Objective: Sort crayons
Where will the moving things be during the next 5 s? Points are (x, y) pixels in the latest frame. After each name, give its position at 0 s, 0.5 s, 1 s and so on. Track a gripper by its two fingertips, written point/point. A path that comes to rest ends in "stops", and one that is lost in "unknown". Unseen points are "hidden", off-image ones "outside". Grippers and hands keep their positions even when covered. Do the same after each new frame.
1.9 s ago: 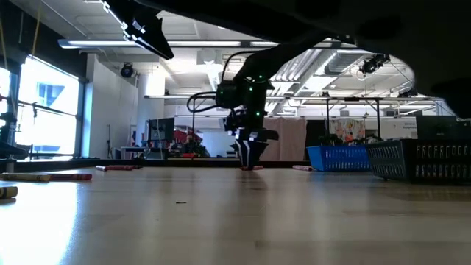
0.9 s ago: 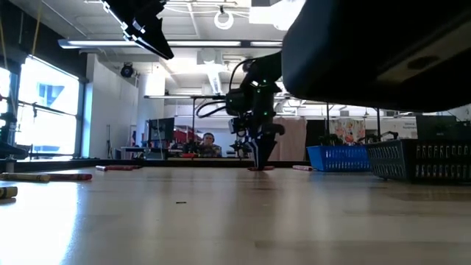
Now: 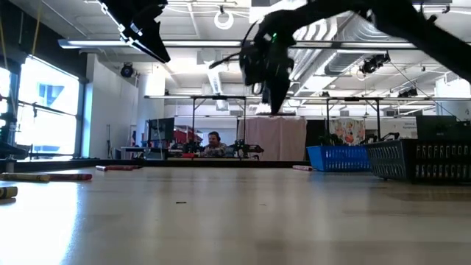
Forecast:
red crayon: (275, 114) (342, 85) (421, 127) hidden hidden hidden hidden hidden hidden hidden hidden
robot's left gripper: (167, 60)/(170, 60) (171, 56)/(175, 55) (180, 52)/(183, 50) (185, 48)/(189, 47) (184, 50)/(187, 48) (164, 72)/(168, 72) (167, 87)/(171, 88) (166, 90)/(168, 92) (155, 91)/(157, 94) stops
robot's right gripper: (275, 115)/(275, 115) (337, 86)/(337, 86) (420, 128)/(420, 128) (436, 145)/(435, 146) (395, 128)/(394, 130) (314, 90)/(316, 91) (295, 118)/(299, 118) (297, 145)/(300, 144) (301, 158)/(305, 157) (299, 159)/(303, 159) (297, 162)/(302, 161)

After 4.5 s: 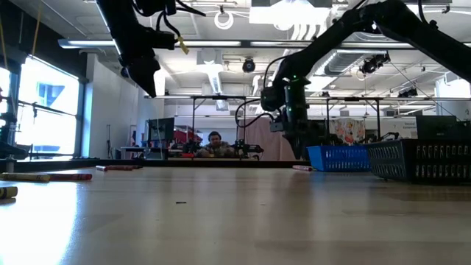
pink crayon: (302, 168) (300, 168) (298, 168) (292, 168) (271, 169) (250, 170) (233, 171) (226, 172) (222, 172) (218, 172) (217, 172)
red crayon: hidden hidden hidden hidden hidden (302, 169) (297, 169) (292, 171) (287, 171) (282, 172) (282, 172)
blue plastic basket: (343, 158) (343, 158) (343, 158) (345, 158) (350, 158) (355, 158) stops
robot's left gripper: (154, 91)/(156, 94) (152, 92)/(154, 95) (152, 92)/(154, 95) (152, 93)/(153, 96) (147, 99)/(148, 102) (147, 99)/(148, 102) (147, 99)/(149, 102) (150, 97)/(152, 101) (165, 92)/(168, 95) (170, 94)/(173, 96) (170, 94)/(173, 96)
robot's right gripper: (299, 159)/(303, 159) (297, 162)/(302, 161) (299, 161)/(303, 160) (301, 170)/(305, 169) (299, 171)/(302, 170) (298, 169)/(298, 168) (294, 126)/(294, 126) (338, 127)/(338, 127) (351, 144)/(351, 144) (345, 142)/(348, 143) (301, 127)/(303, 129)

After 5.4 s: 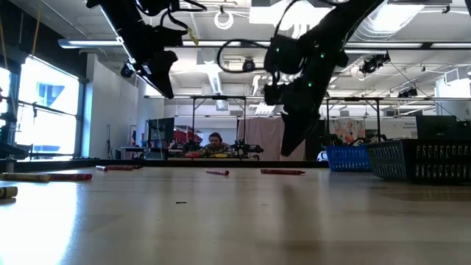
red crayon: (283, 172) (283, 172) (284, 172) (285, 172) (301, 163) (335, 145) hidden hidden hidden hidden hidden
robot's left gripper: (170, 95)/(173, 96) (170, 95)/(173, 97) (170, 95)/(173, 97) (170, 95)/(173, 97) (170, 95)/(173, 97) (173, 93)/(176, 95) (176, 92)/(180, 93) (184, 87)/(188, 87) (186, 88)/(190, 88) (168, 114)/(171, 114) (143, 117)/(146, 118)
robot's right gripper: (283, 155)/(285, 156) (283, 162)/(286, 163) (282, 173)/(285, 175) (284, 178)/(286, 178) (278, 163)/(279, 163) (337, 142)/(336, 142) (369, 106)/(368, 106) (418, 141)/(418, 142) (406, 123)/(405, 128) (320, 107)/(321, 111) (255, 141)/(260, 143)

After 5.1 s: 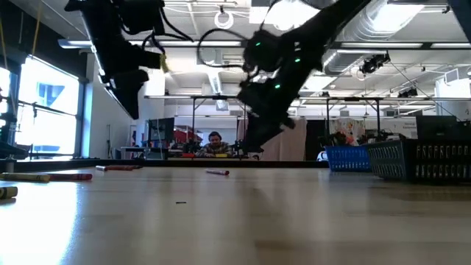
pink crayon: (217, 172) (226, 172) (234, 171) (286, 151) (365, 117) hidden hidden hidden hidden hidden hidden
red crayon: (61, 177) (61, 177) (61, 177) (61, 177) (61, 177) (61, 177) (61, 177) (61, 177) (61, 177) (61, 177) (70, 172)
robot's left gripper: (135, 115)/(137, 117) (120, 101)/(122, 103) (118, 93)/(120, 94) (115, 96)/(118, 97) (109, 106)/(113, 107) (137, 96)/(141, 97) (138, 97)/(142, 97) (106, 110)/(110, 111) (61, 137)/(60, 137) (57, 170)/(52, 172) (62, 180)/(58, 182)
robot's right gripper: (245, 148)/(251, 150) (214, 173)/(221, 174) (223, 180)/(225, 180) (264, 144)/(265, 144) (349, 117)/(349, 118) (410, 132)/(410, 132) (395, 101)/(394, 108) (308, 93)/(310, 98) (308, 127)/(310, 130) (312, 130)/(314, 132) (317, 129)/(318, 132)

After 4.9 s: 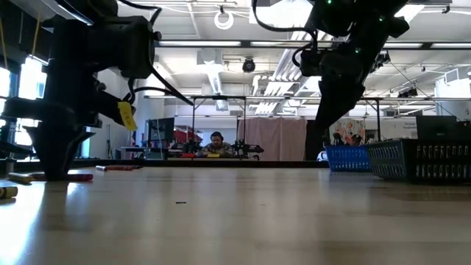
red crayon: (61, 177) (107, 148) (175, 82) (220, 42) (230, 36) (238, 32) (249, 38) (258, 42) hidden hidden hidden
yellow crayon: (19, 177) hidden hidden hidden hidden hidden hidden hidden hidden (28, 177) (39, 177)
robot's left gripper: (61, 181)/(56, 184) (115, 145)/(115, 145) (198, 61)/(198, 61) (225, 43)/(225, 43) (232, 35)/(232, 35) (239, 29)/(239, 29) (241, 26)/(241, 26) (239, 33)/(243, 29) (233, 51)/(237, 48) (232, 54)/(236, 51) (197, 85)/(201, 88)
robot's right gripper: (316, 132)/(318, 134) (313, 99)/(313, 103) (254, 56)/(258, 61) (242, 30)/(244, 37) (240, 21)/(243, 34) (234, 13)/(238, 27) (229, 16)/(231, 23) (265, 46)/(265, 47) (409, 101)/(409, 102) (417, 138)/(418, 140) (328, 41)/(329, 51)

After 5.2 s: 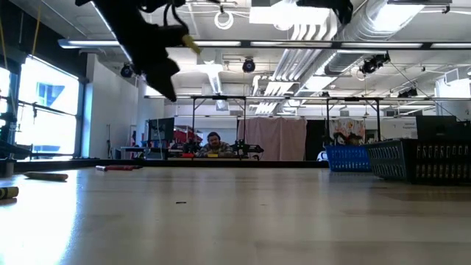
yellow crayon: (46, 176) (54, 175) (56, 175) (52, 176) (47, 177) (47, 176) (71, 167) (175, 115) (236, 40) (243, 27) (247, 22)
robot's left gripper: (172, 96)/(175, 99) (143, 105)/(145, 110) (132, 119)/(133, 122) (77, 158)/(73, 161) (61, 167)/(51, 169) (56, 169)/(46, 170) (69, 176)/(67, 177) (201, 104)/(201, 104) (241, 30)/(241, 30) (248, 19)/(248, 19) (251, 14)/(251, 14)
robot's right gripper: outside/(297, 6) outside outside (291, 12)/(293, 20) (288, 48)/(291, 53) (288, 49)/(291, 54) (290, 43)/(292, 51) (303, 54)/(305, 61) (274, 35)/(276, 42) (251, 30)/(253, 37) (243, 22)/(245, 29)

